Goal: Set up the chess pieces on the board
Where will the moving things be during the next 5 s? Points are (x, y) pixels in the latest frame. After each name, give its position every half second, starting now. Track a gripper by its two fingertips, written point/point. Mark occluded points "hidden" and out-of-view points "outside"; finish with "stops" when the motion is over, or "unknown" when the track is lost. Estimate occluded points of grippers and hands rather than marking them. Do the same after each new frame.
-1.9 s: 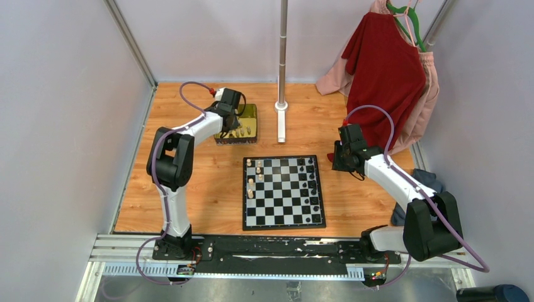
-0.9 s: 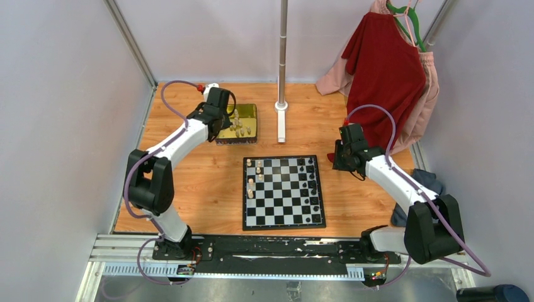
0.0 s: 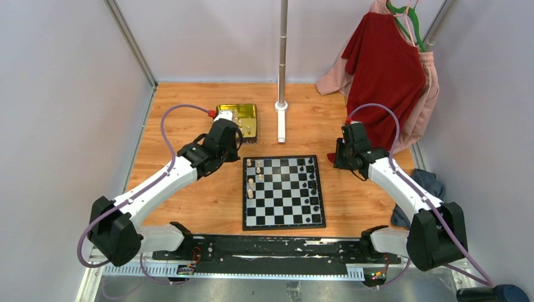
robot's left gripper: (233, 152)/(236, 152) (246, 167)/(249, 167) (252, 170)/(255, 171) (251, 173)/(254, 173) (251, 172)/(254, 173) (250, 172)/(254, 173) (246, 173)/(253, 174) (247, 160)/(256, 161) (224, 131)/(237, 129) (219, 125)/(231, 121) (216, 120)/(227, 116)

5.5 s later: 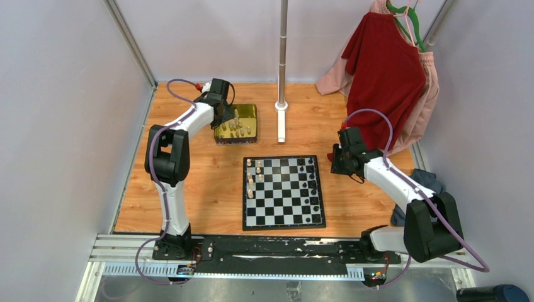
robot's left gripper: (218, 123)/(227, 118) (219, 123)/(228, 119) (218, 123)/(226, 118) (218, 121)/(225, 117) (218, 122)/(225, 118) (220, 123)/(224, 120) (221, 123)/(224, 121) (223, 121)/(226, 119) (220, 114)/(224, 113) (230, 127)/(234, 126) (236, 139)/(240, 138)

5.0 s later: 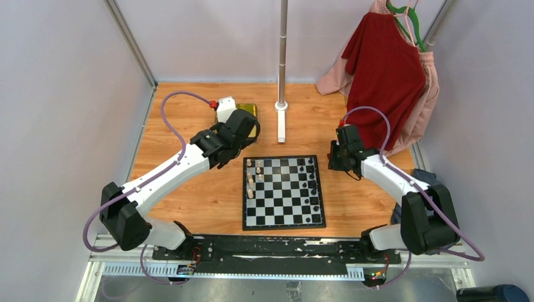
robot's left gripper: (235, 139)/(239, 138) (249, 151)/(253, 151) (245, 164)/(249, 163) (246, 168)/(250, 167) (249, 167)/(253, 166) (249, 169)/(253, 169) (250, 169)/(254, 168) (249, 169)/(253, 168) (248, 168)/(255, 167) (243, 165)/(250, 164) (219, 142)/(234, 137)

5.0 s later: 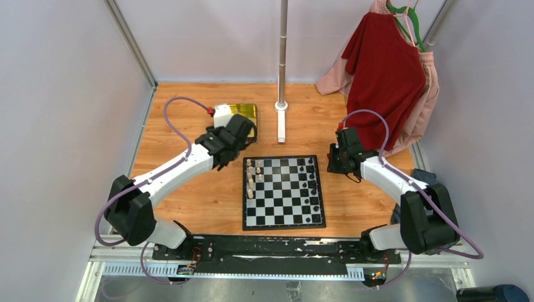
robot's left gripper: (221, 146)/(236, 141) (221, 125)/(232, 121) (224, 120)/(233, 116) (224, 122)/(232, 118) (224, 123)/(232, 119) (226, 122)/(230, 120) (226, 122)/(229, 121) (223, 121)/(226, 120) (208, 116)/(211, 114) (206, 145)/(209, 143) (216, 162)/(219, 161)

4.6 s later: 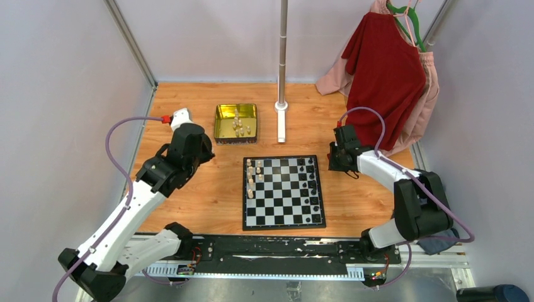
robot's left gripper: (207, 147)/(210, 146) (217, 164)/(220, 163) (235, 177)/(239, 177) (240, 183)/(243, 183) (247, 191)/(250, 192) (248, 202)/(251, 203) (246, 213)/(250, 215) (251, 216)/(254, 217) stops

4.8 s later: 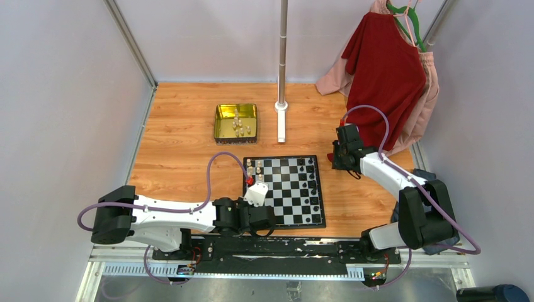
robot's left gripper: (249, 218)/(254, 220) (248, 210)/(257, 214) (234, 153)/(250, 155) (236, 116)/(249, 115) (229, 116)/(238, 114) (232, 114)/(240, 112) (233, 116)/(241, 114) (233, 118)/(241, 116) (234, 118)/(240, 117) stops
robot's right gripper: (335, 165)/(339, 165) (335, 165)/(339, 165) (335, 164)/(339, 164) (335, 166)/(339, 166) (332, 172)/(336, 172) stops

